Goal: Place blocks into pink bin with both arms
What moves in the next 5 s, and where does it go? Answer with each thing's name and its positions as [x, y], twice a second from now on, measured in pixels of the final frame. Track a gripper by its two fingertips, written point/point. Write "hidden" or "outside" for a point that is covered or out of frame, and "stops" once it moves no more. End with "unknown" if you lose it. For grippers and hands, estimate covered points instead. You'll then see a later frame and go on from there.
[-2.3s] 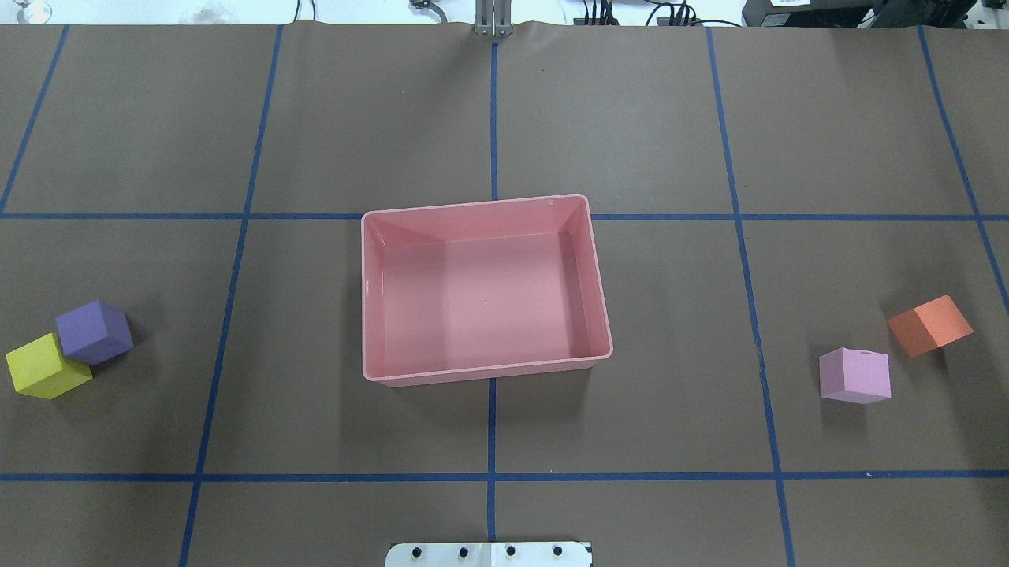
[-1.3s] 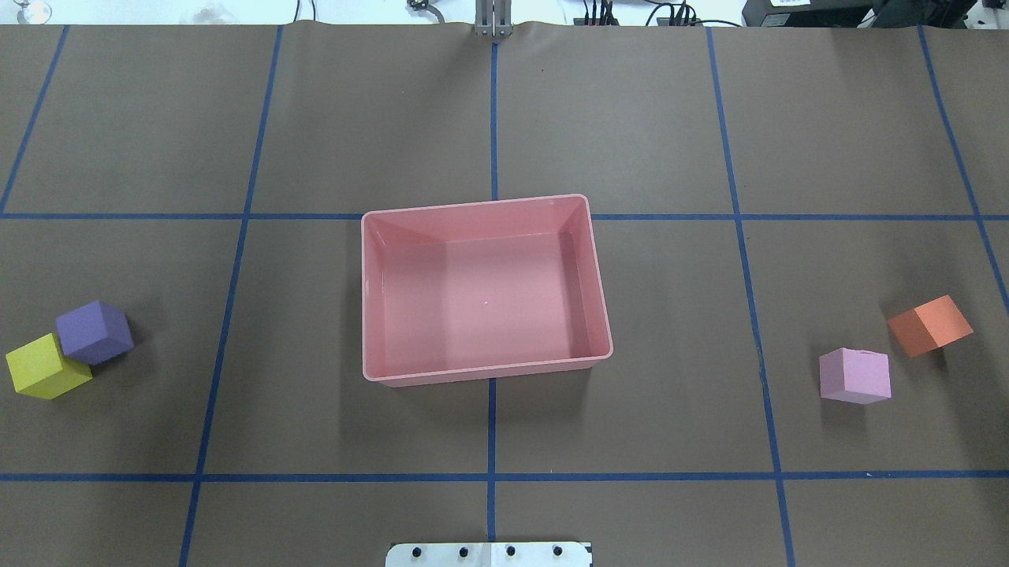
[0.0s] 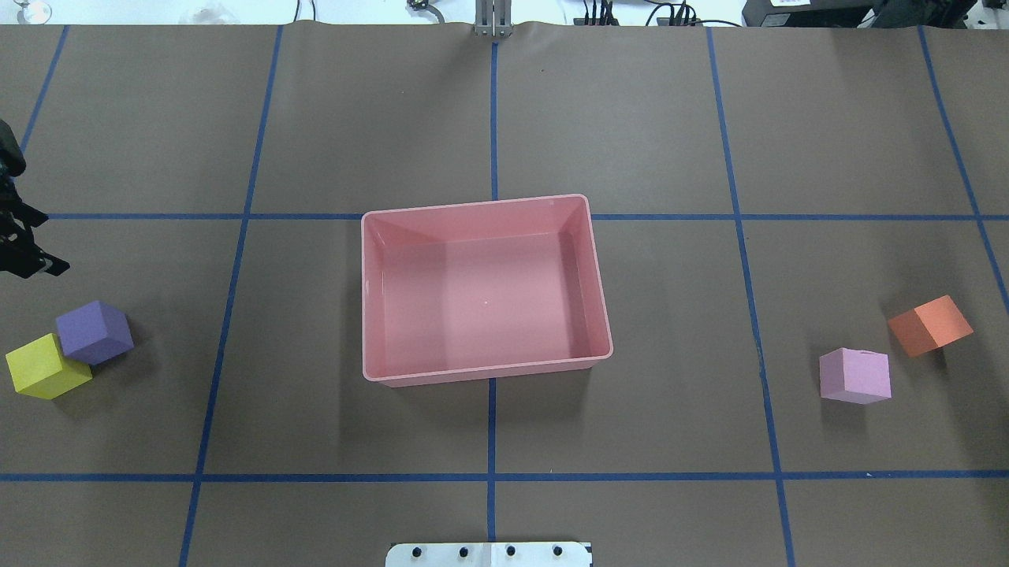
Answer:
purple block: [95, 332] [95, 332] [95, 332] [95, 332] [95, 332] [95, 332] [102, 332] [127, 323] [209, 284] [330, 258] [430, 283]
robot's left gripper: [41, 224]/[61, 269] [52, 259]/[66, 307] [67, 287]/[83, 334] [69, 296]/[87, 343] [75, 305]/[93, 352] [80, 314]/[98, 359] [89, 319]/[104, 359] [116, 316]/[127, 348] [185, 276]/[205, 300] [323, 260]/[351, 272] [417, 271]/[462, 278]

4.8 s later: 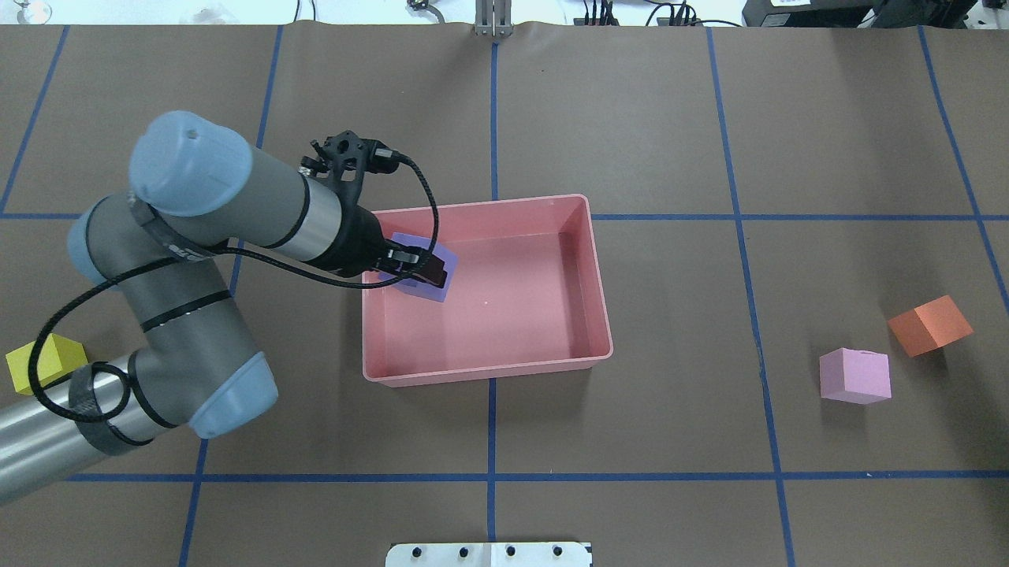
purple block: [418, 266] [449, 312] stops
pink block: [855, 375] [855, 375] [855, 375] [855, 375] [855, 375] [855, 375] [855, 375] [851, 371] [810, 326] [718, 260] [596, 238]
robot's left gripper: [402, 268]/[437, 276] [409, 275]/[469, 278] [233, 247]/[288, 264] [1, 197]/[48, 228] outside outside outside outside outside outside outside
robot's right gripper: outside [981, 201]/outside [896, 229]/[959, 226] [844, 273]/[910, 275] [823, 328]/[886, 332] [840, 360]/[904, 365] [824, 372]/[887, 381] [822, 375]/[881, 381] [809, 340]/[851, 345] [694, 243]/[740, 252] [572, 227]/[618, 235]

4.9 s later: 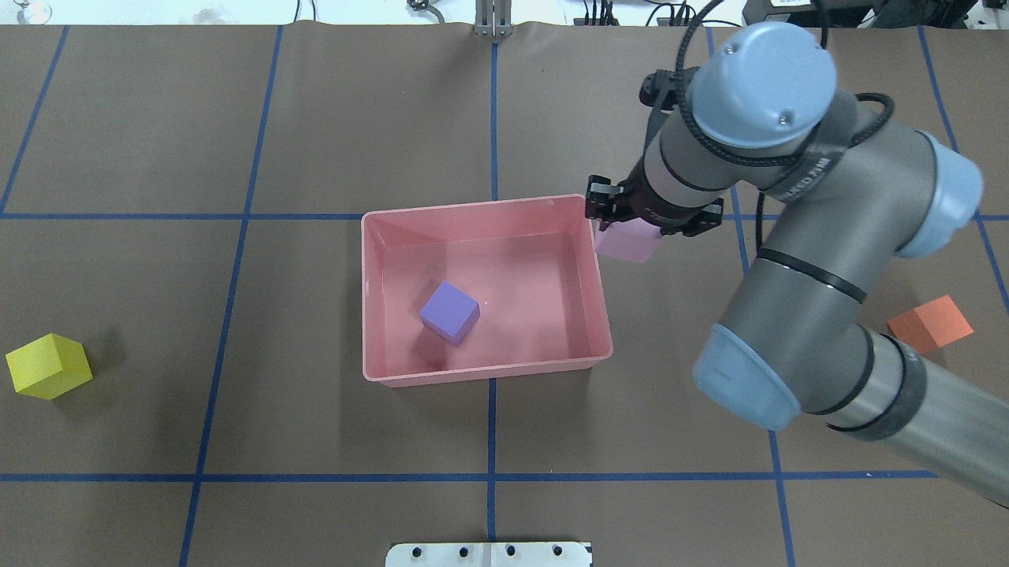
pink block: [631, 235] [552, 259] [515, 298] [509, 304] stops
yellow block: [49, 365] [49, 365] [49, 365] [49, 365] [49, 365] [49, 365] [50, 366] [51, 367] [59, 366] [114, 342] [201, 316]
robot's left gripper: outside outside/[4, 267] outside/[23, 302] outside/[13, 333] outside/[14, 332] outside/[49, 339] [11, 371]/[69, 345] [25, 369]/[81, 345] [47, 373]/[87, 358] [86, 359]/[125, 344] [211, 290]/[253, 273]
robot's right gripper: [607, 225]/[653, 233] [518, 242]/[577, 251] [520, 224]/[591, 233] [583, 189]/[654, 191] [651, 159]/[722, 155] [745, 136]/[814, 124] [776, 136]/[844, 121] [778, 137]/[846, 122] [780, 140]/[848, 125] [799, 154]/[866, 136] [865, 173]/[930, 149]

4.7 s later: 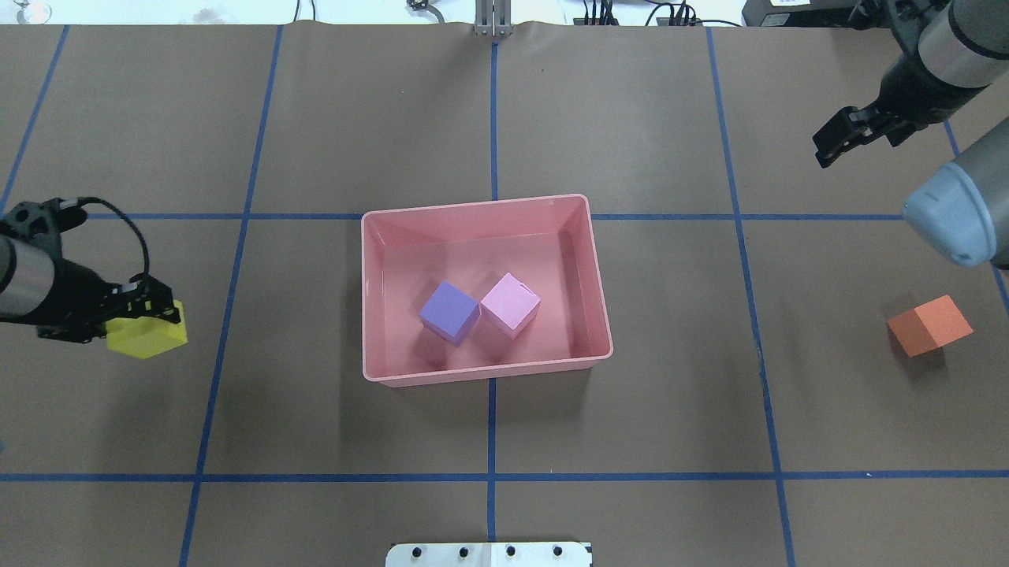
yellow block: [147, 326] [241, 308] [336, 290] [402, 277] stops
orange block: [930, 324] [930, 324] [930, 324] [930, 324] [930, 324] [930, 324] [930, 324] [927, 324] [906, 307] [819, 225] [680, 200]
robot's left gripper: [135, 331]/[175, 316] [267, 267]/[310, 249] [364, 229]/[406, 208] [358, 235]/[421, 209] [242, 253]/[313, 250] [137, 239]/[207, 254] [115, 237]/[184, 254] stops
robot's right gripper: [824, 161]/[889, 141] [890, 182]/[952, 158] [914, 206]/[972, 182] [933, 218]/[991, 195] [959, 247]/outside [928, 282]/[983, 265] [914, 312]/[964, 296] [909, 329]/[957, 311] [890, 316]/[923, 304] [798, 213]/[837, 206] [656, 188]/[699, 190]

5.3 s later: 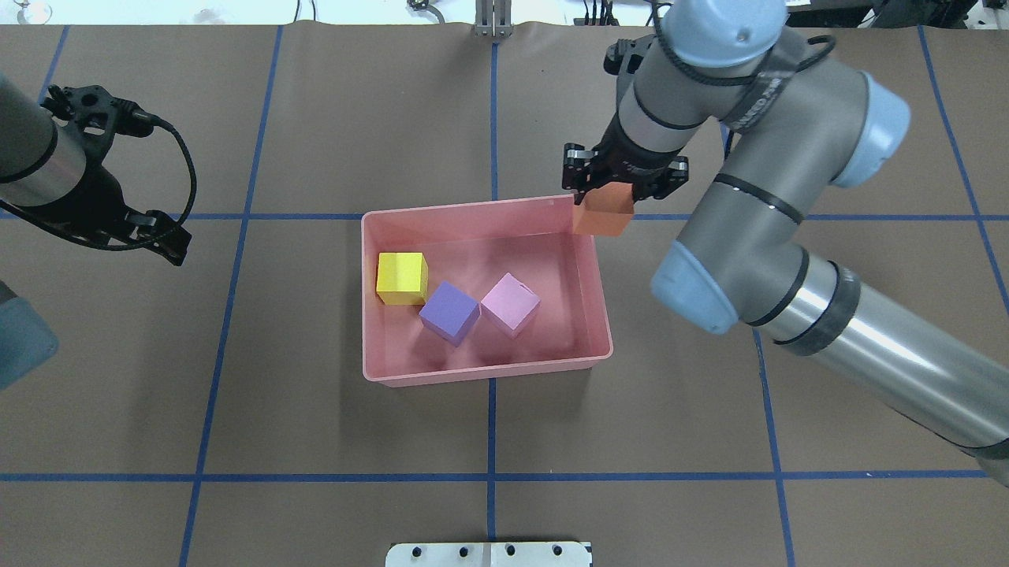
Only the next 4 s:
orange block: [602, 208] [562, 251] [549, 266] stops
robot's left gripper: [108, 241]/[178, 257] [106, 242]/[176, 257] [48, 217]/[121, 232] outside outside outside outside outside outside
robot's right gripper: [584, 199]/[627, 204] [530, 226]/[595, 232] [681, 150]/[745, 146] [922, 121]/[982, 102] outside outside stops

